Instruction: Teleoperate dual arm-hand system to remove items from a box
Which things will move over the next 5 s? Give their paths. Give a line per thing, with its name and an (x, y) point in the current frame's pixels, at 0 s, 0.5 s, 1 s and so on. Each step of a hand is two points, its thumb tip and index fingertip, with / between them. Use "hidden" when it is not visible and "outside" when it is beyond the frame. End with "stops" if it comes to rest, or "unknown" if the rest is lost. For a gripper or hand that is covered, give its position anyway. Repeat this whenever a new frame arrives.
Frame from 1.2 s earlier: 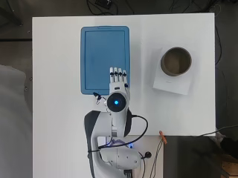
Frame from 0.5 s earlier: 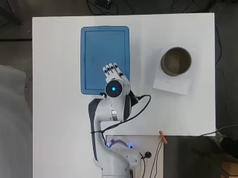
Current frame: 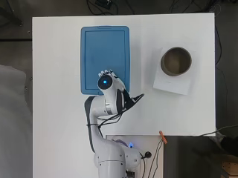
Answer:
blue plastic lid: (105, 60) (105, 59) (104, 52) (93, 40) (78, 58) (50, 73) (33, 64) (40, 34) (45, 18) stops
red snack packet: hidden hidden hidden (108, 67) (108, 67) (108, 67) hidden hidden hidden (123, 59) (146, 61)
white five-fingered robot hand: (101, 91)/(100, 74) (99, 89)/(98, 80) (93, 77)/(92, 70) (79, 64)/(75, 62) (69, 70)/(59, 70) (74, 69)/(75, 55) (92, 66)/(100, 50) (103, 69)/(111, 59) (104, 69)/(110, 62) (114, 65)/(122, 58) (145, 65)/(151, 57)

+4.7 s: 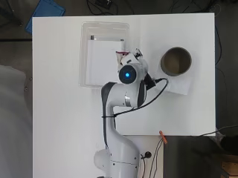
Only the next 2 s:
blue plastic lid: (45, 18) (45, 18) (45, 18) (30, 12) (4, 1)
red snack packet: (123, 59) (161, 63) (176, 65) hidden hidden
white five-fingered robot hand: (121, 62)/(129, 54) (161, 67)/(165, 59) (176, 70)/(178, 58) (166, 64)/(174, 45) (152, 52)/(169, 28)

